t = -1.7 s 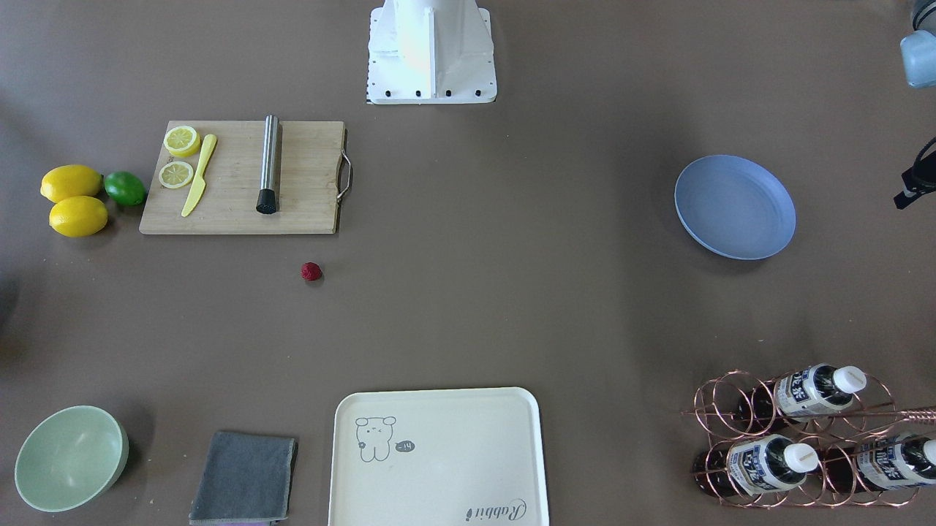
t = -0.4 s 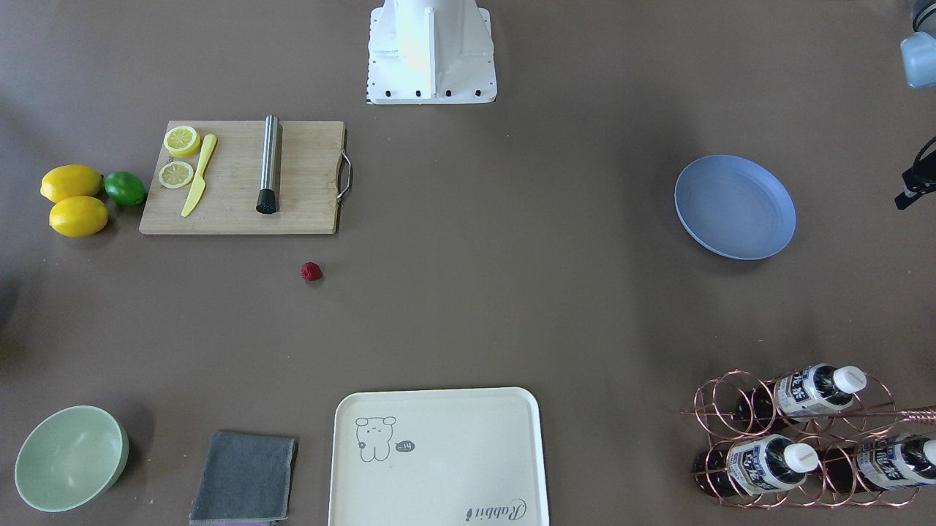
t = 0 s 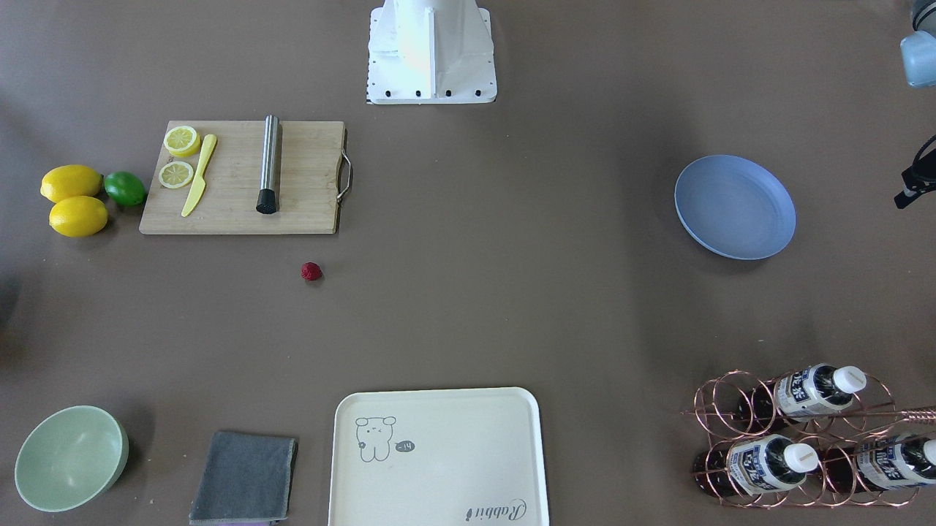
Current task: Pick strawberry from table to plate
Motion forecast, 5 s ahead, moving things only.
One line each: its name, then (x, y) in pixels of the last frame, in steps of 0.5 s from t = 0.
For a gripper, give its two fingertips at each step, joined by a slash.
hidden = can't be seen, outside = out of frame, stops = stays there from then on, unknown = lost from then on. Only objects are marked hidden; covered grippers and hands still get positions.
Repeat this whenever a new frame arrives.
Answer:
blue plate: (734, 207) (734, 207) (734, 207) (734, 207) (734, 207) (733, 210) (731, 218) (727, 225) (670, 215) (614, 205) (546, 199)
robot's left gripper: outside/(900, 204) outside/(899, 203) outside/(899, 202) (923, 217)/(870, 208) (862, 239)/(817, 229) (815, 243)/(776, 234) (793, 240)/(779, 237) (782, 234)/(779, 233) (757, 224)/(755, 224) (685, 202)/(684, 202) (580, 193)/(579, 193)
robot's right gripper: outside outside outside outside outside outside outside outside outside (56, 230)/outside (177, 235)/(120, 246)

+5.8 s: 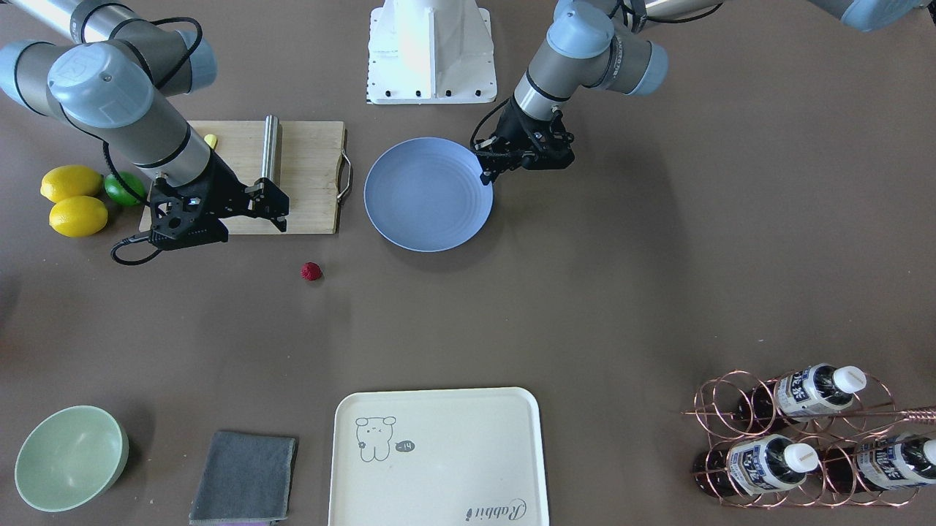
red strawberry: (312, 272) (312, 272) (312, 272) (313, 271) (318, 268) (322, 265) (346, 245) (391, 208) (413, 196) (427, 191) (426, 193)
robot's left gripper: (487, 182)/(486, 182) (488, 186)/(486, 186) (488, 186)/(486, 186) (491, 186)/(482, 186) (500, 183)/(473, 185) (499, 180)/(471, 180) (531, 192)/(503, 191) (619, 217)/(590, 215) (664, 231)/(635, 229) (680, 233)/(650, 231) (683, 233)/(652, 231)
robot's right gripper: (283, 228)/(229, 238) (312, 228)/(260, 237) (322, 238)/(273, 246) (328, 261)/(282, 268) (323, 269)/(293, 274) (324, 270)/(307, 273) (348, 243)/(330, 246) (403, 205)/(385, 208) (428, 193)/(412, 196) stops

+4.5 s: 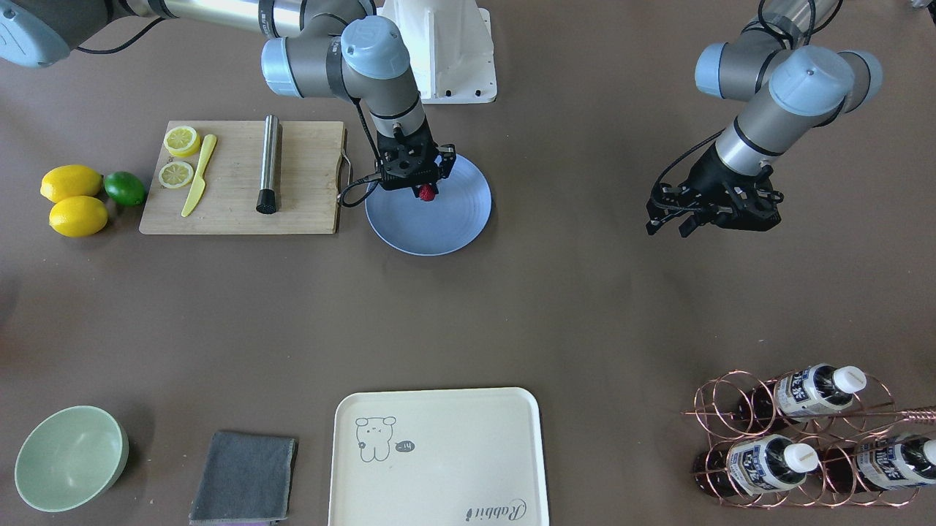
robot's left gripper: (680, 233)/(650, 231) (683, 233)/(652, 231) (682, 233)/(651, 230) (684, 233)/(653, 231) (751, 239)/(718, 235) (908, 236)/(866, 229) outside/(928, 211) outside outside outside outside
robot's right gripper: (436, 192)/(420, 195) (434, 193)/(418, 196) (434, 195)/(416, 198) (443, 194)/(400, 201) (376, 201)/(319, 207) (166, 227)/(100, 241) outside outside outside stops

